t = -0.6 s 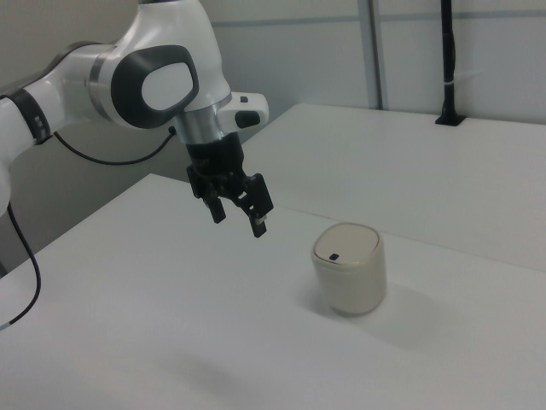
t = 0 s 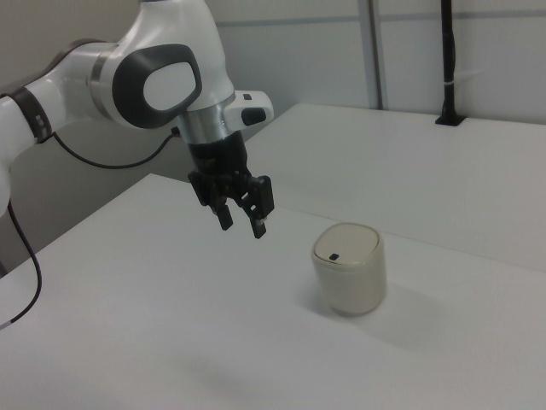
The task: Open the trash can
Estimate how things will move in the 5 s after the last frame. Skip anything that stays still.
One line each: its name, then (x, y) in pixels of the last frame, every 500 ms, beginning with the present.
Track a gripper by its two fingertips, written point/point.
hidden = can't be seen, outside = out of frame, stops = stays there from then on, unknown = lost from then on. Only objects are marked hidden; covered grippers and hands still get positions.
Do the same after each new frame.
beige trash can lid: (346, 243) (346, 243) (346, 243) (346, 243) (346, 243) (346, 243) (347, 240) (347, 234) (349, 226) (351, 216) (353, 209)
gripper: (262, 234)/(230, 227) (252, 235)/(242, 233) (248, 237)/(248, 237) (287, 231)/(286, 231) (310, 234)/(309, 234) (341, 244)/(341, 244) (343, 258)/(342, 258) (345, 256)/(345, 256) (327, 209)/(327, 209) (264, 211)/(264, 211) (235, 220)/(224, 216)

